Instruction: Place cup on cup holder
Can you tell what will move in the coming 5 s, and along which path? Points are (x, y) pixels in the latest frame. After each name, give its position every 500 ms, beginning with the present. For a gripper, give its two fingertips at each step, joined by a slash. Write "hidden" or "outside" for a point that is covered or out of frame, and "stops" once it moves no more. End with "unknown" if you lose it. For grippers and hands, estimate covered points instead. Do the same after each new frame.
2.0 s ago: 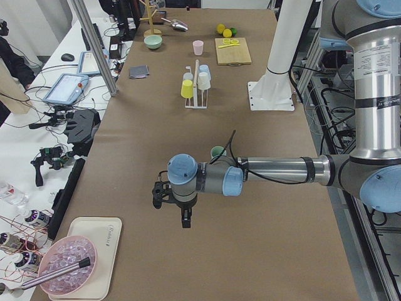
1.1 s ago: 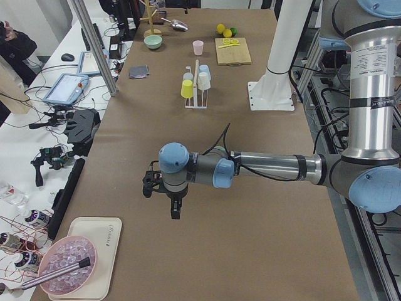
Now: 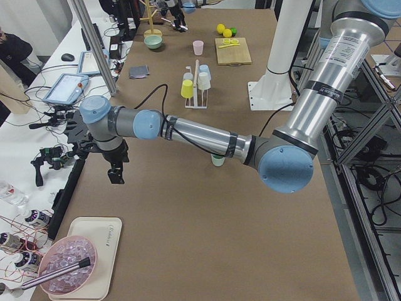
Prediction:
robot's left gripper: (122, 183)/(127, 164) (126, 177)/(128, 159) (151, 174)/(152, 160) (170, 167)/(171, 153) (179, 158)/(176, 144) (191, 160)/(188, 147) (196, 160)/(194, 147) (204, 162)/(202, 149) (209, 160)/(207, 147) (217, 161)/(215, 148) (220, 164)/(219, 150)
robot's right gripper: (182, 32)/(185, 26) (181, 38)/(184, 31) (182, 43)/(182, 37) (187, 47)/(188, 41) (190, 48)/(190, 42) (192, 49)/(192, 43) stops

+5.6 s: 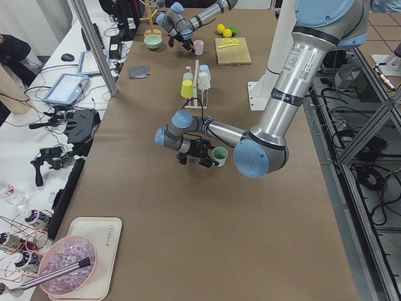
light green cup: (219, 156) (223, 156) (226, 156) (217, 152) (205, 146) (180, 133) hidden hidden (139, 64) (158, 60) (176, 58)
pink cup: (198, 48) (198, 48) (198, 48) (198, 48) (198, 48) (199, 48) (193, 42) (186, 36) (180, 31) (176, 31) (174, 31)
robot's left gripper: (219, 164)/(218, 151) (225, 167)/(224, 157) (226, 167)/(225, 157) (221, 166)/(219, 156) (200, 155)/(198, 145) (175, 143)/(172, 132) (147, 130)/(145, 118) (126, 108)/(126, 95) (137, 69)/(141, 56) (156, 52)/(164, 41) (171, 64)/(179, 56)
robot's right gripper: (194, 52)/(194, 46) (195, 53)/(195, 47) (196, 53)/(197, 47) (198, 53)/(198, 47) (199, 53)/(199, 48) (199, 53)/(199, 48) (192, 47)/(193, 42) (185, 38)/(185, 35) (178, 36)/(177, 38) (174, 35)/(171, 40) (176, 29)/(169, 35)

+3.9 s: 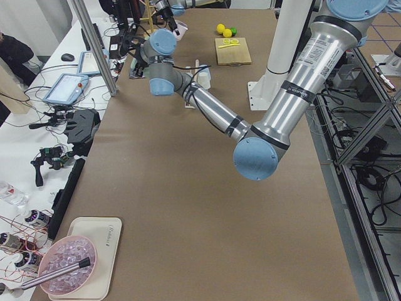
light green cup: (137, 64) (156, 61) (175, 58) (187, 61) (197, 64) (199, 67) (201, 70) (201, 73) (202, 80) (206, 91) (206, 91)
pink cup: (180, 31) (177, 31) (174, 31) (175, 32) (176, 34) (176, 39) (177, 45) (182, 51) (185, 56) (187, 60) (187, 67)
robot's left gripper: (134, 72)/(138, 59) (154, 51)/(162, 40) (170, 63)/(178, 54) (181, 67)/(189, 58) (194, 67)/(202, 59) (196, 69)/(204, 61) (195, 74)/(202, 66) (195, 76)/(202, 69) (194, 78)/(203, 68) (190, 71)/(200, 61) (153, 72)/(162, 62)
robot's right gripper: (179, 36)/(177, 38) (174, 35)/(171, 40) (176, 29)/(169, 36) (179, 26)/(170, 30) (182, 34)/(172, 35) (181, 38)/(171, 38) (183, 45)/(172, 43) (188, 50)/(177, 49) (192, 55)/(181, 55) (193, 57)/(183, 57) (195, 60)/(185, 60)

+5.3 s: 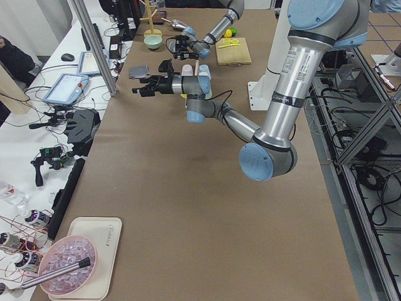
robot's left gripper: (133, 90)/(140, 81) (126, 133)/(132, 124) (141, 174)/(147, 162) (162, 204)/(171, 189) (187, 227)/(195, 207) (199, 229)/(201, 208) (195, 225)/(197, 203) stops
robot's right gripper: (196, 59)/(183, 59) (189, 52)/(175, 52) (182, 44)/(167, 47) (173, 42)/(167, 53) (163, 34)/(169, 44) (174, 38)/(183, 40) (192, 38)/(196, 33) (201, 34)/(201, 29) (204, 27)/(202, 23) (204, 19)/(203, 15) (205, 14)/(205, 9)

